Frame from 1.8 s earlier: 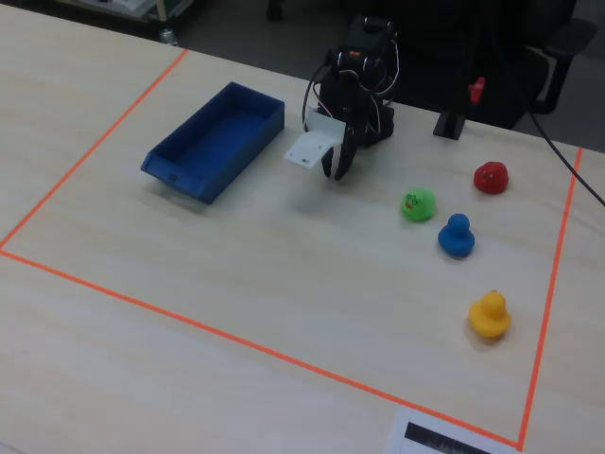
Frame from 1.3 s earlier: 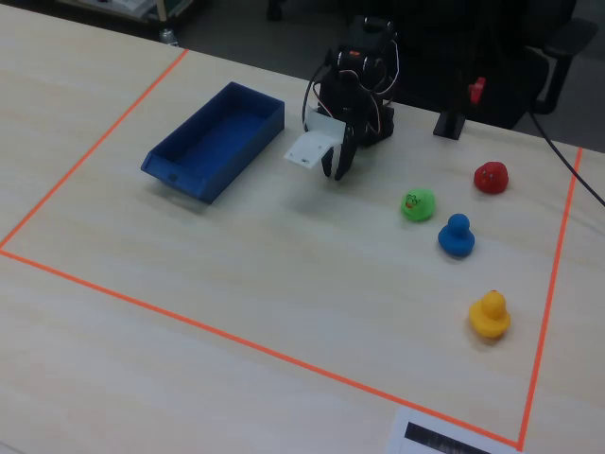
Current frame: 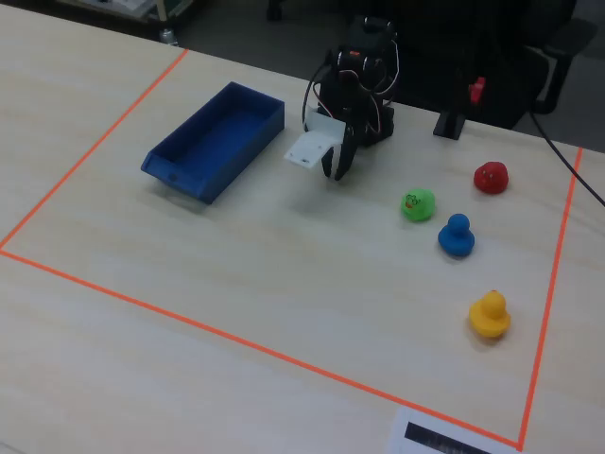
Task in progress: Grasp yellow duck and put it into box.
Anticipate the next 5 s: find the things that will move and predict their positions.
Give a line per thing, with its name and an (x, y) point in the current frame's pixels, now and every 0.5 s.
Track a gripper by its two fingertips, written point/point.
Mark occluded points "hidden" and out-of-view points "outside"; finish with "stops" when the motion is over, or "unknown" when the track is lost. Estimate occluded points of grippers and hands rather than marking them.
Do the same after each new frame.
gripper: (330, 179)/(333, 180) (330, 179)/(333, 180) (330, 178)/(330, 178) (323, 181)/(323, 181) (309, 172)/(315, 173) (339, 186)/(359, 190) (372, 200)/(403, 202) (390, 205)/(426, 201) (417, 209)/(454, 201) (454, 229)/(490, 217) (474, 256)/(510, 243)

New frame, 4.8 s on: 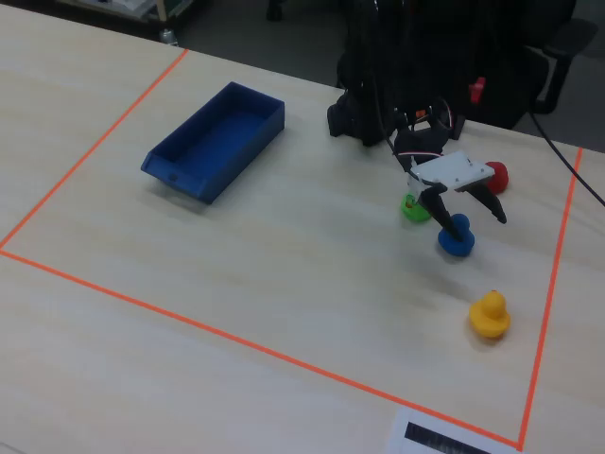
yellow rubber duck: (490, 316) (490, 316) (490, 316) (490, 316) (490, 316) (490, 316) (490, 316) (490, 316) (489, 316) (415, 210) (257, 126)
gripper: (465, 247)/(501, 234) (485, 268)/(522, 253) (492, 288)/(529, 273) (496, 304)/(534, 290) (484, 317)/(522, 305) (479, 319)/(516, 307) (480, 317)/(516, 306) (484, 317)/(516, 307) (488, 315)/(493, 313) (410, 206)/(416, 205) (248, 118)/(252, 121)

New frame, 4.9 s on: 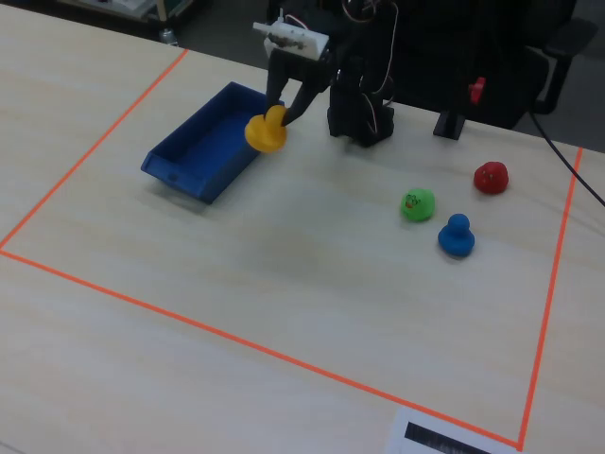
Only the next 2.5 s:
yellow rubber duck: (267, 131) (216, 109) (215, 127) (213, 145) (216, 149) (217, 149)
gripper: (264, 121)/(269, 123) (217, 102)/(220, 106) (208, 120)/(210, 123) (210, 124)/(215, 132) (195, 103)/(204, 117) (296, 130)/(296, 130)

